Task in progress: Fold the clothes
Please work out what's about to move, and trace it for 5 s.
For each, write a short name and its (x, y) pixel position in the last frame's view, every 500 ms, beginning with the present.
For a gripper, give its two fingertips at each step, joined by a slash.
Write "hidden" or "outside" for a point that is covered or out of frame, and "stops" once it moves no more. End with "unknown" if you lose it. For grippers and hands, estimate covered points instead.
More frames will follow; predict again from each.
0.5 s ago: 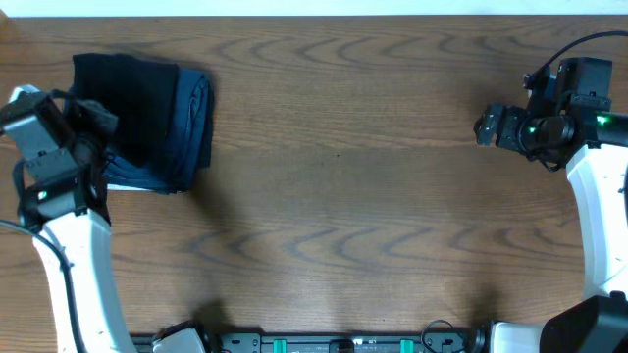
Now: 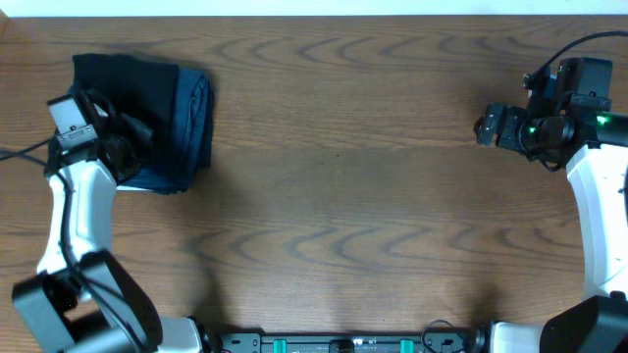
robot's left gripper: (146, 139)/(147, 138) (132, 111)/(133, 110) (102, 120)/(102, 119) (92, 128)/(92, 127) (75, 120)/(100, 83) (86, 137)/(113, 96) stops
robot's right gripper: (477, 125)/(525, 138) (477, 125)/(525, 138) (477, 125)/(525, 138) (477, 125)/(525, 138) (477, 125)/(525, 138) (477, 125)/(525, 138) (483, 118)/(534, 131) (509, 169)/(586, 154) (486, 216)/(552, 206) (464, 186)/(520, 180) (461, 190)/(515, 187)

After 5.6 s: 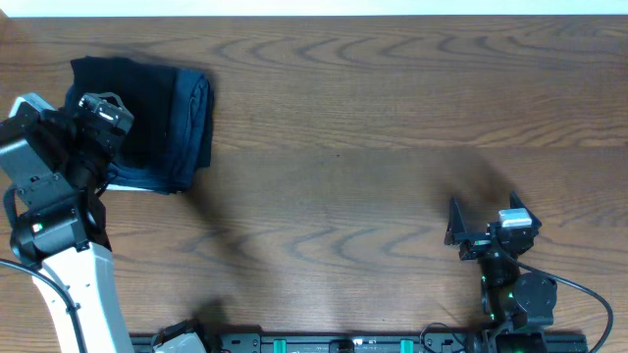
robot's left gripper: (87, 138)/(114, 96) (87, 138)/(114, 96) (88, 141)/(115, 99) (110, 159)/(140, 118) (168, 198)/(211, 187) (189, 231)/(226, 219) (177, 194)/(215, 187) (188, 196)/(237, 199) (183, 197)/(234, 200) stops

